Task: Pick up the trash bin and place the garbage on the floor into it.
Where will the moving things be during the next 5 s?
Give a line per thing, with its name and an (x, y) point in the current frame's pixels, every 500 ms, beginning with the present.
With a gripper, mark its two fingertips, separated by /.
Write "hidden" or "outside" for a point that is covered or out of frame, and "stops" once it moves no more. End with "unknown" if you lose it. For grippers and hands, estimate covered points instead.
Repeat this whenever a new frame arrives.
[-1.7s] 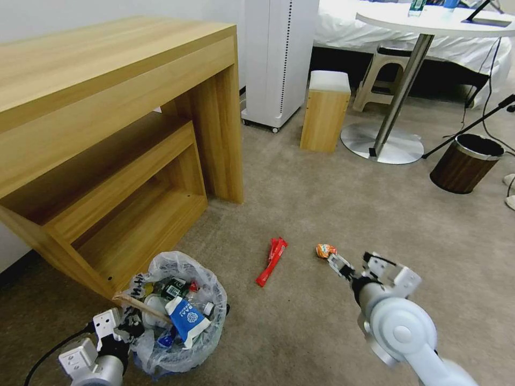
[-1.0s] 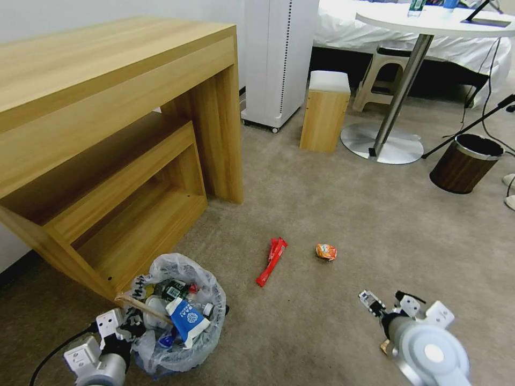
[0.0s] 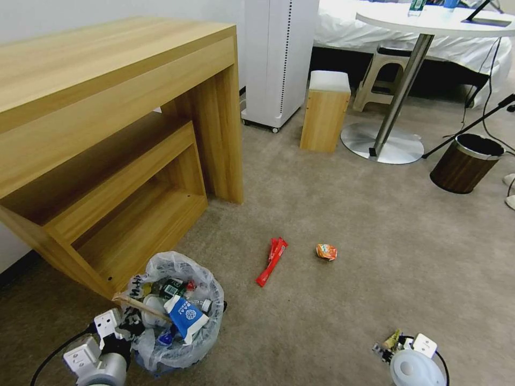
yellow snack wrapper: (393, 341) (393, 342) (392, 343) (392, 343) (375, 286) (308, 240) (254, 226) (222, 242) (200, 265) (183, 285) (183, 292)
robot's right gripper: (418, 376)/(383, 350) (419, 356)/(386, 339) (408, 355)/(390, 346) (399, 347)/(399, 347) (372, 281)/(372, 281) (305, 231)/(303, 232) (258, 218)/(258, 218) (191, 270)/(190, 271) (192, 274)/(192, 274) (191, 280)/(191, 280) (191, 290)/(190, 290)

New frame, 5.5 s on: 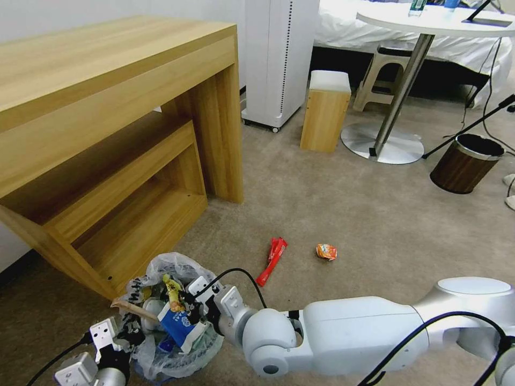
trash bin with plastic liner: (173, 318) (175, 318) (175, 317) (174, 313) (174, 310) (175, 307) (175, 307) (175, 306) (175, 307) (175, 310) (175, 312)
yellow snack wrapper: (174, 294) (179, 291) (183, 289) (185, 287) (188, 285) (191, 284) (190, 284) (190, 284) (190, 285) (190, 287) (189, 289)
long red wrapper: (273, 261) (273, 261) (273, 261) (273, 261) (273, 261) (273, 261) (273, 265) (274, 273) (275, 287) (275, 293) (275, 293)
crushed orange can: (326, 252) (326, 252) (326, 252) (326, 252) (326, 252) (326, 253) (328, 257) (330, 264) (333, 276) hidden hidden
robot's left gripper: (137, 312)/(137, 312) (138, 312)/(138, 312) (138, 312)/(138, 312) (135, 310)/(135, 310) (136, 304)/(136, 304) (139, 299)/(139, 299) (138, 298)/(138, 298) (137, 299)/(138, 299) (137, 300)/(137, 300) (138, 302)/(138, 302) (136, 306)/(136, 306)
robot's right gripper: (182, 292)/(182, 292) (189, 282)/(173, 296) (190, 244)/(154, 267) (276, 170)/(243, 173) (378, 176)/(342, 171) (411, 203)/(371, 196) (413, 209)/(373, 202) (409, 210)/(370, 204) (404, 210)/(364, 204) (385, 216)/(350, 208) (335, 246)/(306, 236)

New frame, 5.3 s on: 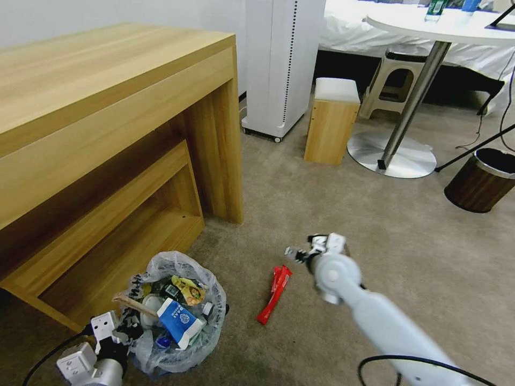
long red wrapper: (275, 293) (275, 293) (275, 293) (276, 293) (284, 279) (282, 267) (237, 276) (192, 285) (163, 290) (166, 290) (170, 293)
robot's right gripper: (311, 262)/(284, 252) (295, 287)/(269, 279) (291, 288)/(267, 283) (288, 288)/(275, 286) (284, 286)/(283, 286) (289, 242)/(289, 242) (226, 227)/(225, 227) (186, 275)/(186, 275) (161, 284)/(161, 284) (171, 284)/(170, 286) (173, 277)/(154, 294)

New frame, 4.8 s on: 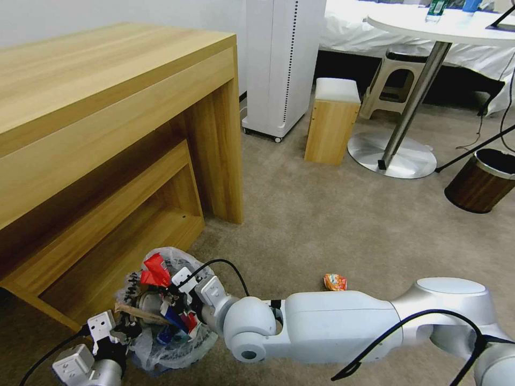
trash bin with plastic liner: (171, 310) (169, 310) (170, 312) (171, 313) (172, 313) (173, 315) (175, 318) (178, 323) stops
yellow snack wrapper: hidden hidden (184, 290) (185, 291) (186, 291) (187, 292) (190, 296) (194, 301) stops
long red wrapper: (169, 291) (171, 295) (171, 299) (171, 300) (171, 302) (172, 304) (174, 307) (178, 313) stops
crushed orange can: (335, 281) (335, 281) (335, 281) (325, 279) (315, 276) (295, 272) (278, 269) (278, 271) (279, 280) (281, 298) (281, 299)
robot's left gripper: (135, 306)/(135, 306) (133, 305)/(134, 305) (132, 307)/(132, 307) (131, 309)/(131, 309) (134, 308)/(135, 308) (133, 309)/(133, 309) (138, 312)/(138, 312) (140, 315)/(140, 315) stops
robot's right gripper: (172, 278)/(161, 288) (184, 274)/(154, 300) (192, 239)/(156, 262) (238, 198)/(203, 206) (350, 188)/(317, 184) (349, 194)/(316, 189) (350, 195)/(317, 191) (353, 197)/(319, 193) (355, 198)/(321, 194) (352, 199)/(318, 196) (322, 249)/(292, 247)

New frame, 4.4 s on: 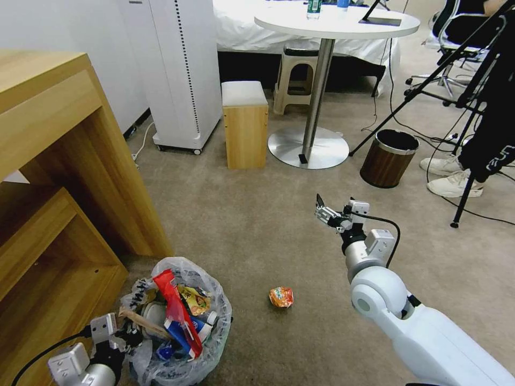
trash bin with plastic liner: (179, 323) (180, 324) (184, 320) (184, 316) (183, 311) (183, 309) (184, 308) (184, 307) (183, 305) (182, 304) (176, 305)
yellow snack wrapper: (193, 300) (195, 300) (198, 296) (197, 293) (197, 289) (196, 287) (197, 287) (197, 285) (197, 284) (197, 282) (190, 281)
long red wrapper: (178, 313) (179, 312) (183, 308) (182, 304) (182, 301) (182, 298) (183, 298) (183, 297) (183, 295) (181, 295) (167, 300)
crushed orange can: (281, 298) (281, 299) (281, 299) (281, 299) (281, 299) (281, 299) (280, 297) (274, 280) (238, 265) (193, 268) (188, 300)
robot's left gripper: (139, 314)/(140, 314) (141, 315)/(141, 315) (145, 312)/(145, 312) (149, 309)/(149, 309) (146, 305)/(146, 305) (147, 304)/(147, 304) (149, 303)/(149, 303) (149, 303)/(149, 303) (149, 301)/(149, 301) (147, 299)/(148, 299) (141, 300)/(141, 300)
robot's right gripper: (352, 199)/(318, 195) (327, 236)/(296, 232) (317, 269)/(290, 284) (308, 290)/(291, 313) (295, 296)/(280, 317) (296, 293)/(284, 310) (286, 298)/(283, 302) (283, 291)/(283, 291) (267, 249)/(267, 249) (200, 276)/(199, 276) (190, 303)/(190, 303)

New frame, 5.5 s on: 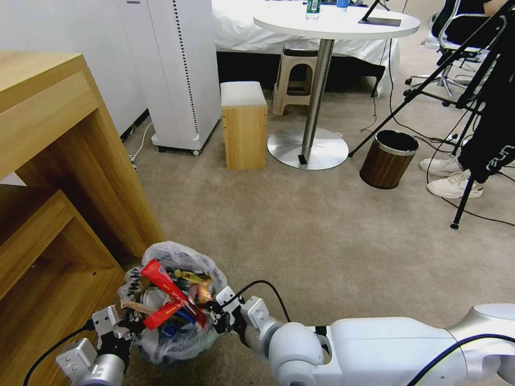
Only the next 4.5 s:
trash bin with plastic liner: (175, 303) (176, 308) (177, 308) (178, 309) (179, 309) (180, 312) (182, 315) stops
yellow snack wrapper: (191, 280) (194, 284) (194, 285) (196, 285) (198, 286) (199, 289) (201, 292) stops
long red wrapper: (173, 293) (168, 301) (167, 303) (168, 305) (170, 305) (172, 309) (175, 312) stops
crushed orange can: (200, 294) (184, 299) (180, 299) (176, 301) (174, 304) (183, 304) (198, 297) (204, 304) (209, 310) (209, 310)
robot's left gripper: (140, 303)/(140, 302) (141, 303)/(141, 303) (140, 303)/(141, 303) (144, 304)/(145, 304) (145, 304)/(145, 304) (147, 307)/(147, 307) stops
robot's right gripper: (210, 299)/(205, 303) (206, 286)/(184, 307) (208, 278)/(179, 309) (204, 274)/(178, 307) (202, 279)/(176, 313) (209, 283)/(184, 312) (229, 285)/(198, 305) (235, 290)/(203, 309) (241, 290)/(209, 309) (221, 277)/(188, 298)

